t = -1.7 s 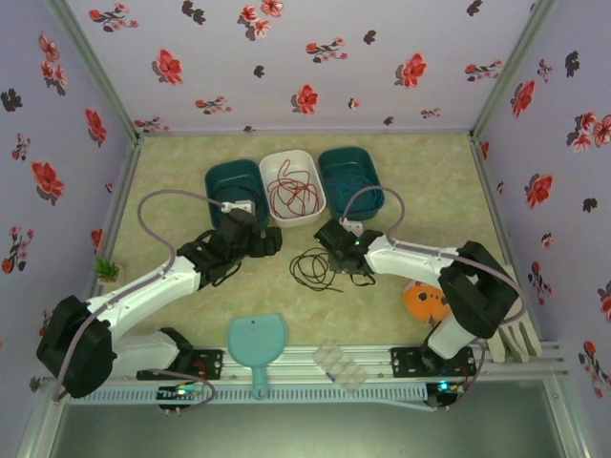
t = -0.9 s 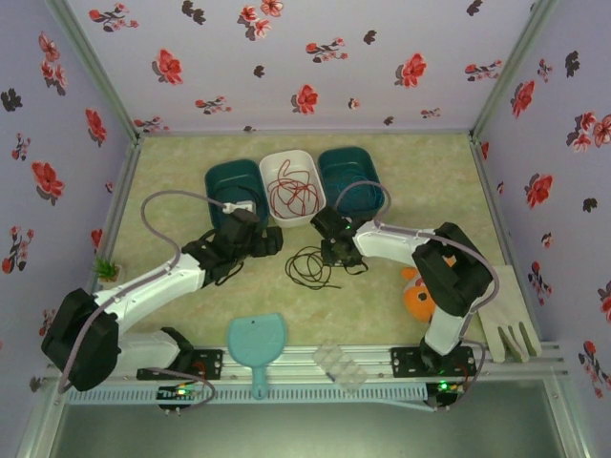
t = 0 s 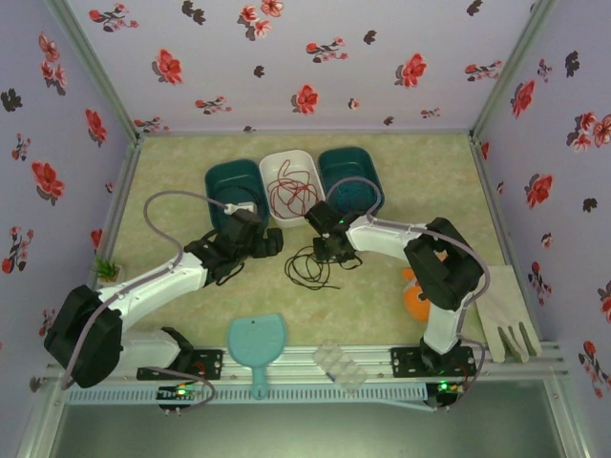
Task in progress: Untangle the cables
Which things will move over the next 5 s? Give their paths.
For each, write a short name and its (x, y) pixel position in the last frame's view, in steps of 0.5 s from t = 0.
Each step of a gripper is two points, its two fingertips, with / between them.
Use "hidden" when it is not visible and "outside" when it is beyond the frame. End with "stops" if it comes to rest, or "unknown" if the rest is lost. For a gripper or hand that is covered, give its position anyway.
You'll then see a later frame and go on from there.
thin black cable: (306, 266) (313, 256) (319, 245) (319, 245) (322, 241) (320, 241) (312, 243) (287, 223) (253, 200) (241, 193) (239, 196)
thin black cable: (311, 270) (316, 261) (320, 252) stops
robot's left gripper: (242, 237)/(275, 235) (242, 238)/(275, 236) (241, 236)/(274, 233) (263, 226)/(290, 230) (312, 235)/(330, 259) (326, 223)/(340, 246) (328, 228)/(328, 228) (303, 215)/(303, 215) (254, 171)/(255, 171) (241, 162)/(242, 162) (245, 173)/(246, 174)
robot's right gripper: (324, 257)/(333, 257) (331, 256)/(332, 256) (349, 229)/(349, 229) (356, 216)/(356, 216) (354, 206)/(354, 206) (350, 197)/(350, 197) (362, 198)/(362, 199) (362, 205)/(383, 209) (363, 212)/(390, 217) (360, 212)/(396, 219) (359, 211)/(395, 218)

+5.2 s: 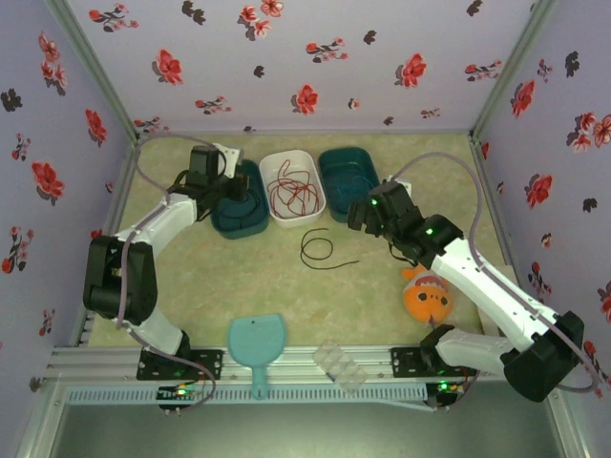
thin black cable: (322, 252) (322, 252) (322, 252) (322, 252) (322, 252) (322, 252) (322, 252) (322, 247) (314, 231) (269, 209) (252, 203)
robot's left gripper: (243, 180)/(244, 180) (238, 192)/(245, 193) (235, 189)/(249, 191) (264, 195)/(282, 201) (312, 245)/(324, 256) (322, 248)/(332, 258) (320, 251)/(330, 262) (323, 257)/(324, 257) (333, 232)/(333, 232) (280, 198)/(280, 198) (221, 185)/(222, 185)
robot's right gripper: (359, 212)/(395, 218) (359, 212)/(395, 219) (361, 213)/(397, 220) (374, 215)/(411, 224) (389, 219)/(425, 231) (399, 222)/(435, 236) (399, 224)/(434, 238) stops

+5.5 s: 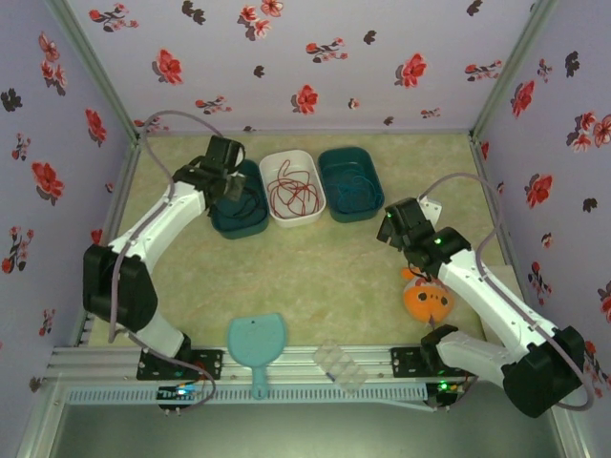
robot's left gripper: (226, 181)/(227, 181) (250, 196)/(251, 196) (247, 196)/(250, 197) (243, 192)/(258, 197) (237, 178)/(263, 187) (179, 188)/(217, 189) (144, 230)/(180, 219) (148, 226)/(183, 218) (159, 220)/(192, 215) (172, 211)/(204, 210) (175, 211)/(206, 211)
robot's right gripper: (393, 228)/(428, 241) (392, 227)/(427, 241) (391, 227)/(426, 241) (391, 228)/(426, 241) (393, 226)/(428, 240) (408, 219)/(445, 233) (423, 226)/(459, 237) (440, 220)/(475, 236) (440, 219)/(474, 235) (433, 219)/(467, 233) (422, 215)/(455, 226)

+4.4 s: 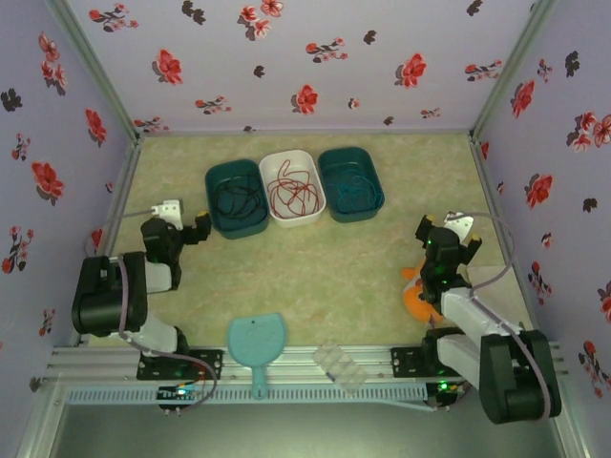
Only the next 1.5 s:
robot's right gripper: (436, 219)/(469, 234) (423, 216)/(456, 226) (417, 208)/(449, 217) (412, 206)/(444, 213)

